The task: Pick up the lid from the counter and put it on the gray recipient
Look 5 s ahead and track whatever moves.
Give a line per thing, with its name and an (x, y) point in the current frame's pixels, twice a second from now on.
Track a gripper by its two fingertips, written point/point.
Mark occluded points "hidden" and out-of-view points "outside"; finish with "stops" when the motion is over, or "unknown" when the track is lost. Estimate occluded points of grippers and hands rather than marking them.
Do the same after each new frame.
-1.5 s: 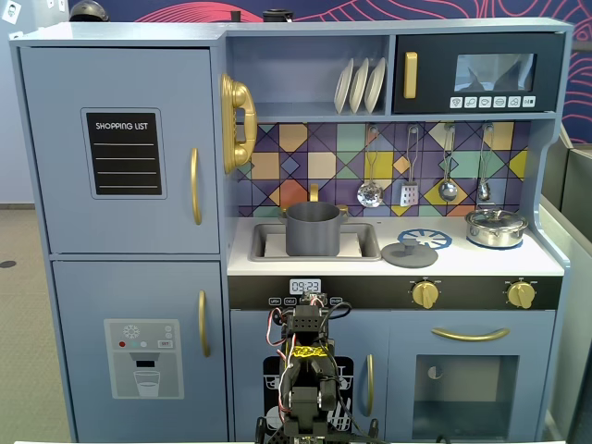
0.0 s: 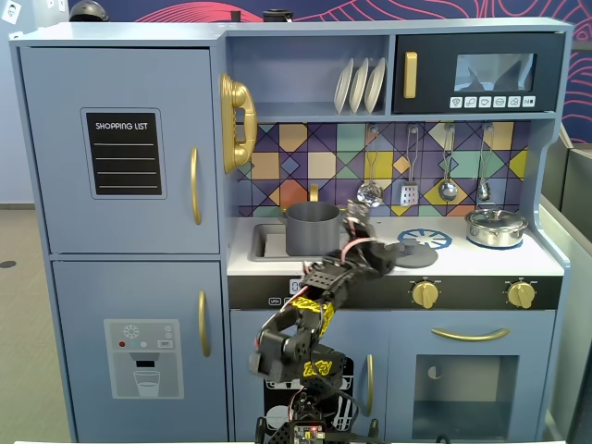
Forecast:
gray pot lid: (410, 253) (410, 253) (410, 253) (410, 253) (401, 239) (371, 213) (328, 203) (318, 206) (314, 209) stops
black robot gripper: (387, 253)/(372, 252) (404, 251)/(387, 251) (421, 250)/(402, 250) (418, 245)/(404, 245) (406, 230)/(396, 230) (377, 204)/(367, 204) (333, 194)/(324, 194) (322, 197)/(313, 197) (320, 199)/(308, 199) (317, 214)/(303, 214) (313, 232)/(298, 232)

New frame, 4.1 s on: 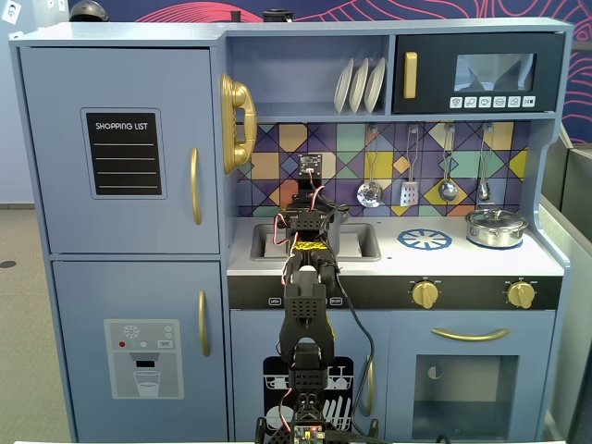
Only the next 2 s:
black robot gripper: (320, 200)/(307, 200) (316, 218)/(302, 218) (313, 248)/(300, 248) (313, 312)/(307, 312) (311, 321)/(306, 321)

